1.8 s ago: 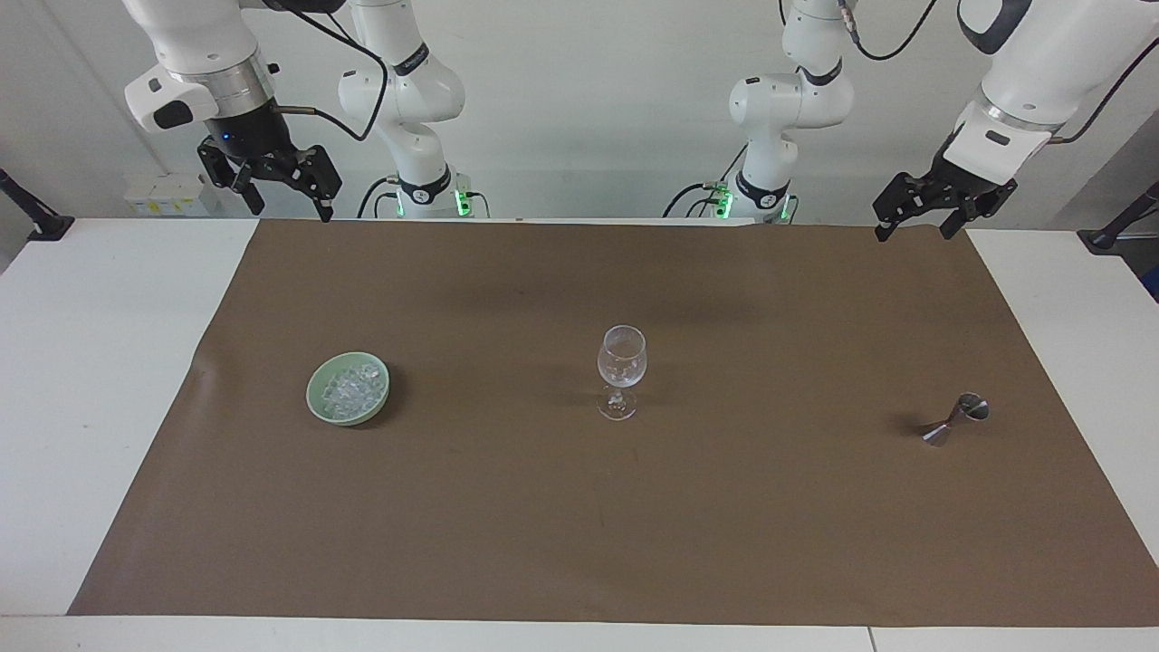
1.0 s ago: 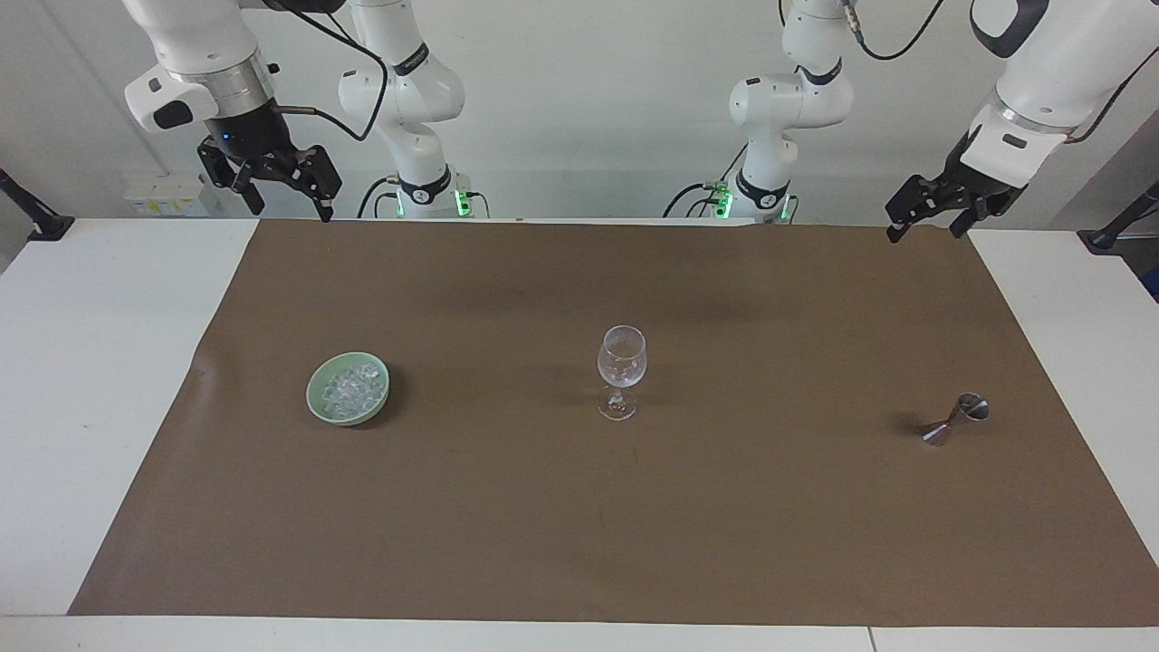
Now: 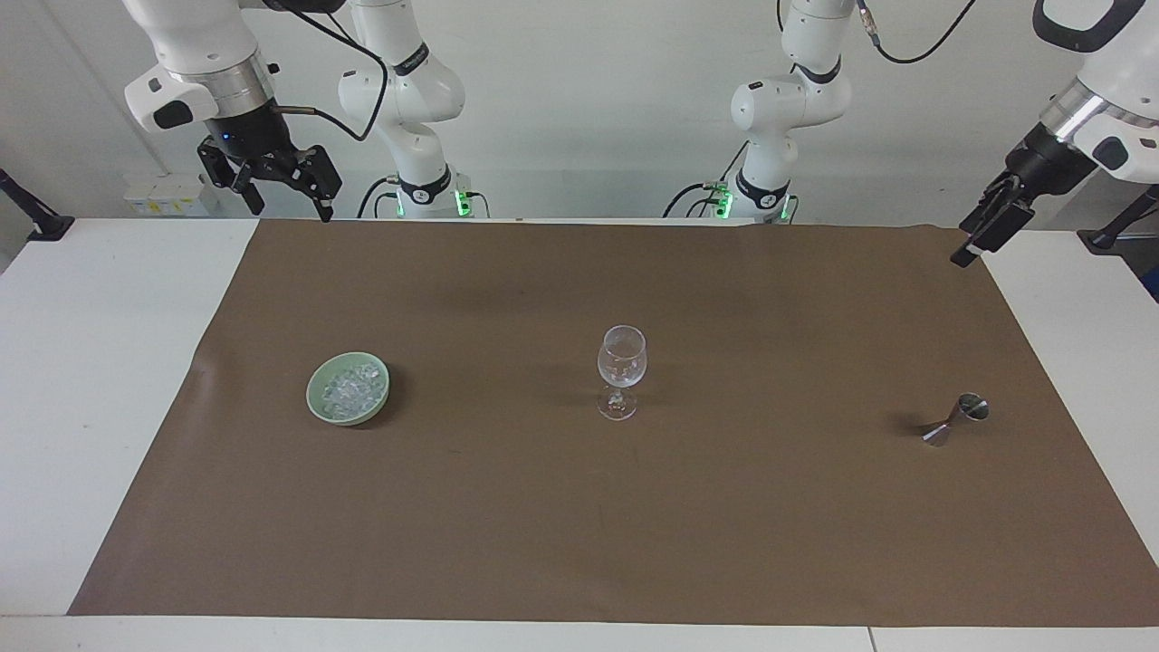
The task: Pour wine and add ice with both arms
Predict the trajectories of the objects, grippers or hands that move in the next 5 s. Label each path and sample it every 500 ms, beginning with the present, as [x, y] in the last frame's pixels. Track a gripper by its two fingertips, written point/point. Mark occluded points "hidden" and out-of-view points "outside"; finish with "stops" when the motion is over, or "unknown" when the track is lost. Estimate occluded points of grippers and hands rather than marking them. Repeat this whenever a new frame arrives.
robot's left gripper: [961, 261]/[967, 230] [1014, 279]/[983, 247] [1019, 286]/[976, 255] [1029, 299]/[977, 268] [1039, 319]/[981, 290] [1041, 331]/[981, 302] [1034, 347]/[977, 319] [1029, 362]/[975, 334] [1027, 373]/[972, 346] [1019, 386]/[964, 360] [1018, 396]/[963, 371]

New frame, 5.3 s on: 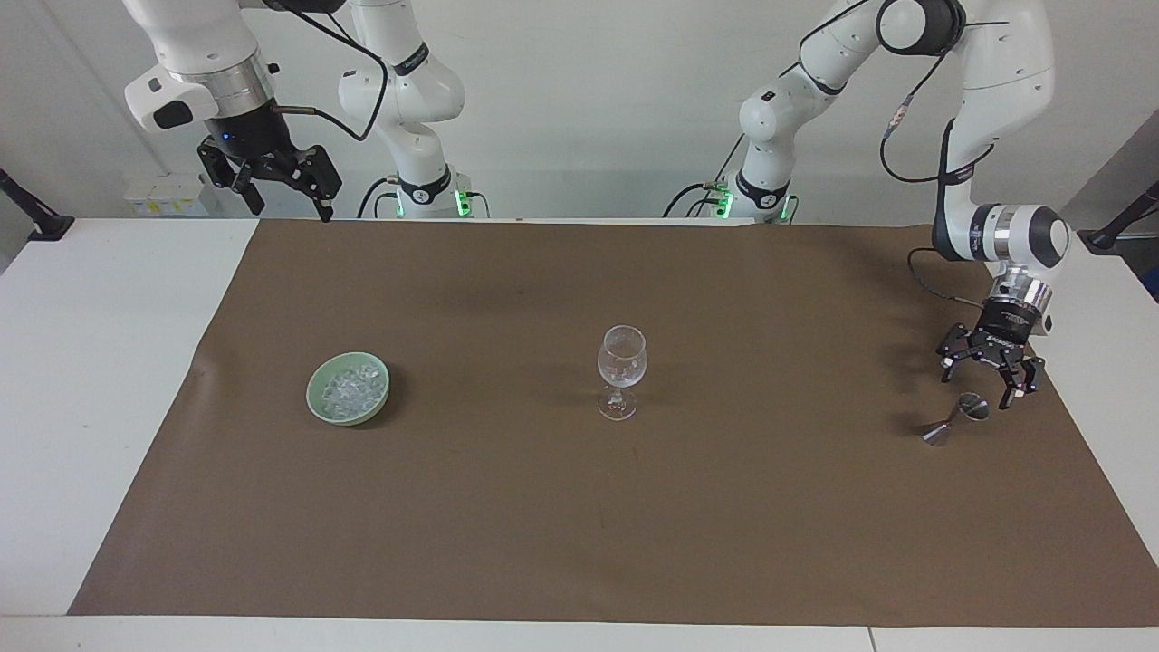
robot's left gripper: [1005, 407]/[950, 383] [998, 415]/[945, 392] [996, 421]/[942, 398] [996, 424]/[942, 402] [986, 430]/[932, 408] [982, 431]/[933, 411] [978, 431]/[936, 415] stops

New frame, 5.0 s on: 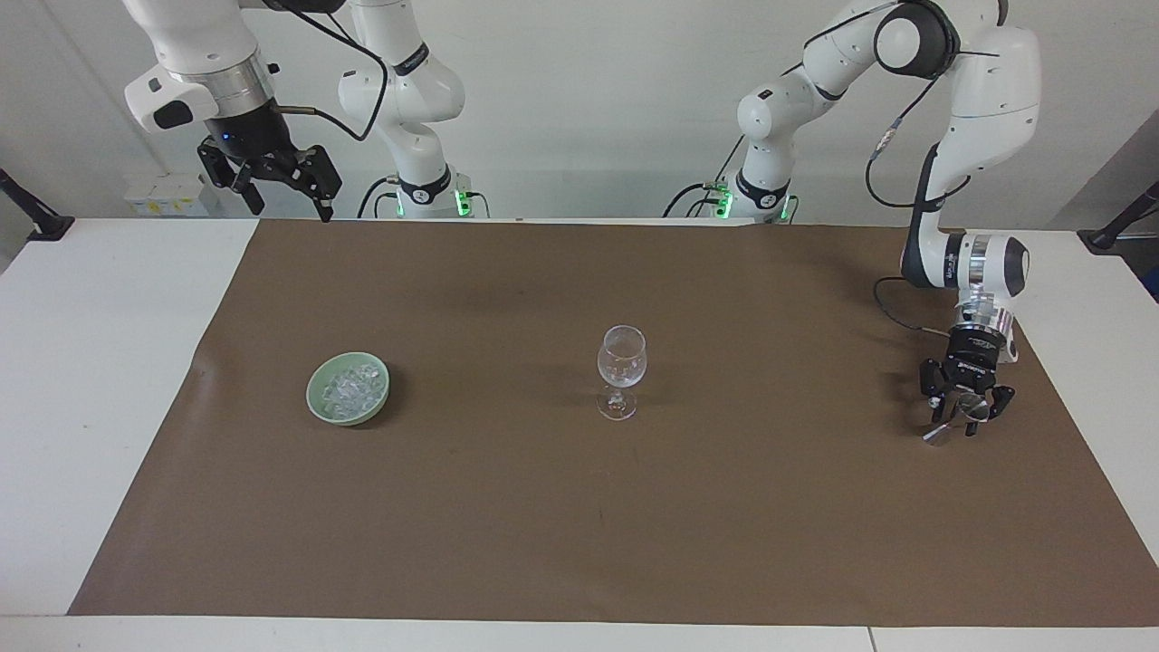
metal jigger: [954, 420] [954, 420] [954, 420] [954, 420] [954, 421] [954, 422] [954, 422] [952, 424] [936, 428] [909, 432] [867, 431]
robot's left gripper: [973, 434]/[941, 422] [973, 434]/[943, 423] [968, 434]/[943, 424] [966, 433]/[944, 425] [962, 433]/[945, 427] [959, 434]/[945, 429] [958, 434]/[945, 430] [958, 435]/[945, 431] [945, 439]/[932, 433] [917, 447]/[903, 441] [869, 449]/[856, 443]

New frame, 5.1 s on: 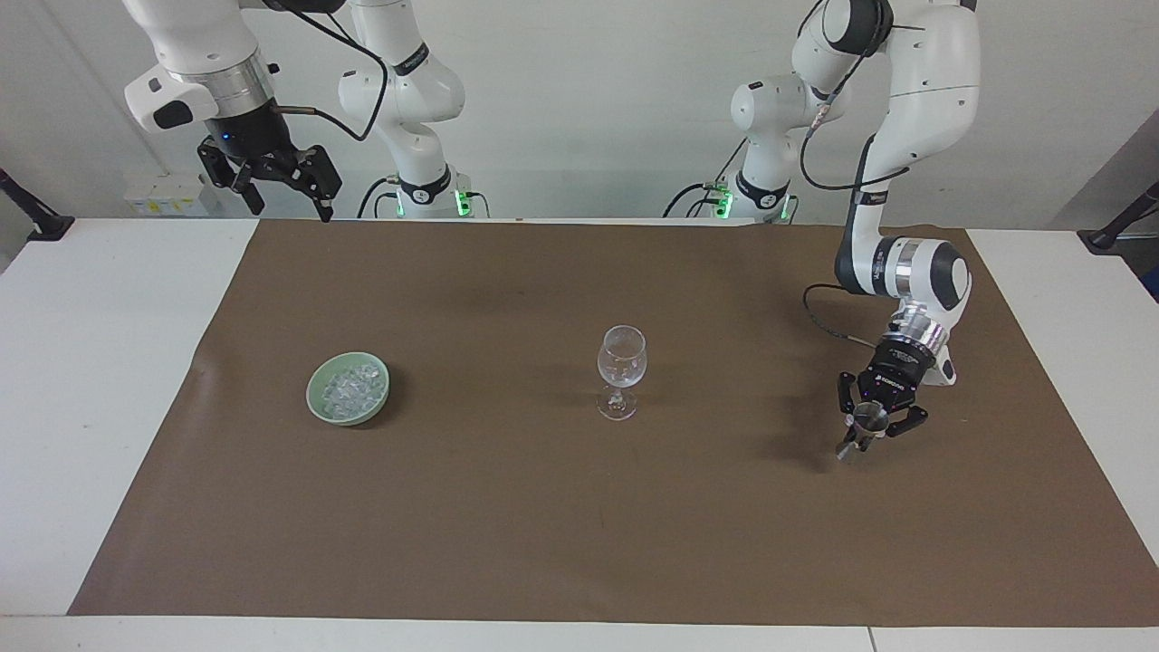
metal jigger: [860, 431] [817, 421] [777, 406] [736, 390] [706, 376] [685, 367] [677, 363] stops
robot's left gripper: [865, 449]/[851, 442] [824, 440]/[811, 433] [777, 425]/[764, 418] [740, 408]/[728, 401] [711, 395]/[700, 389] [691, 385]/[680, 379] [684, 381]/[675, 376] [685, 378]/[676, 373] [679, 374]/[672, 370] stops

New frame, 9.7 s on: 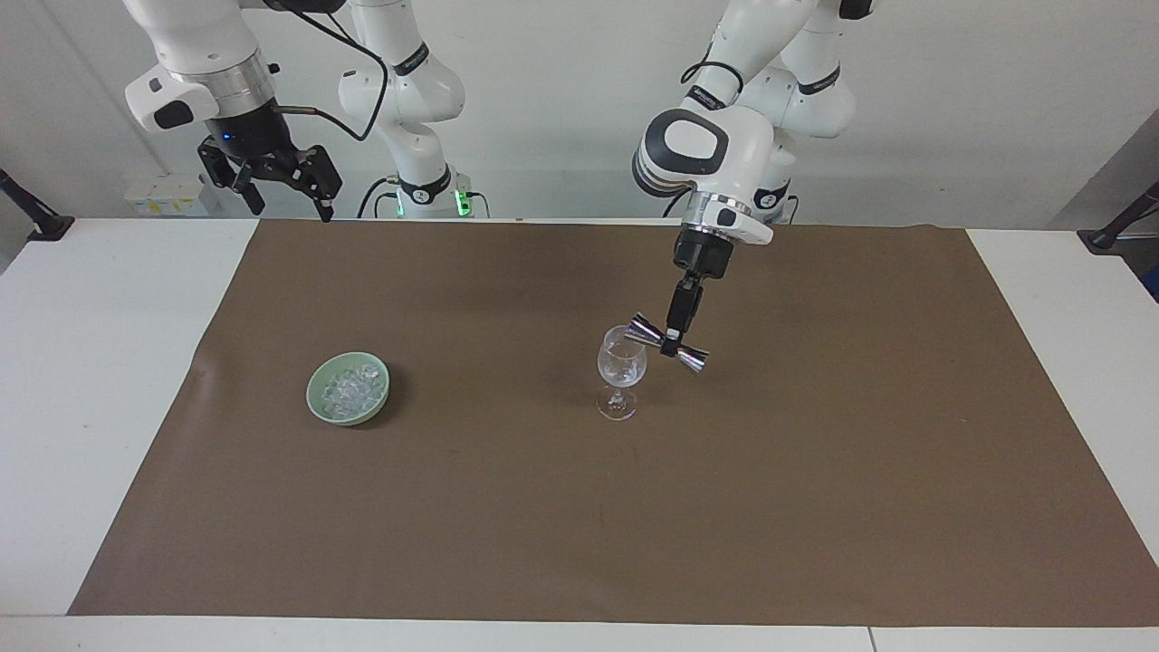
metal jigger: [668, 342] [663, 337] [659, 333] [653, 332] [662, 334] [734, 344] [820, 345] [885, 342] [923, 340] [942, 342] [947, 360]
robot's left gripper: [669, 356]/[670, 356] [666, 350]/[668, 351] [660, 345]/[664, 347] [653, 342]/[658, 344] [655, 343]/[660, 345] [736, 358]/[735, 358] [834, 360]/[825, 360] [903, 356]/[888, 355] [939, 356]/[924, 355] [954, 356]/[939, 355] [953, 377]/[939, 375]
robot's right gripper: [261, 210]/[325, 217] [262, 212]/[326, 219] [263, 217]/[327, 225] [264, 217]/[328, 224] [262, 230]/[328, 235] [270, 287]/[338, 280] [284, 361]/[345, 340] [302, 388]/[356, 367] [315, 391]/[365, 370] [327, 395]/[364, 380] [334, 394]/[360, 384]

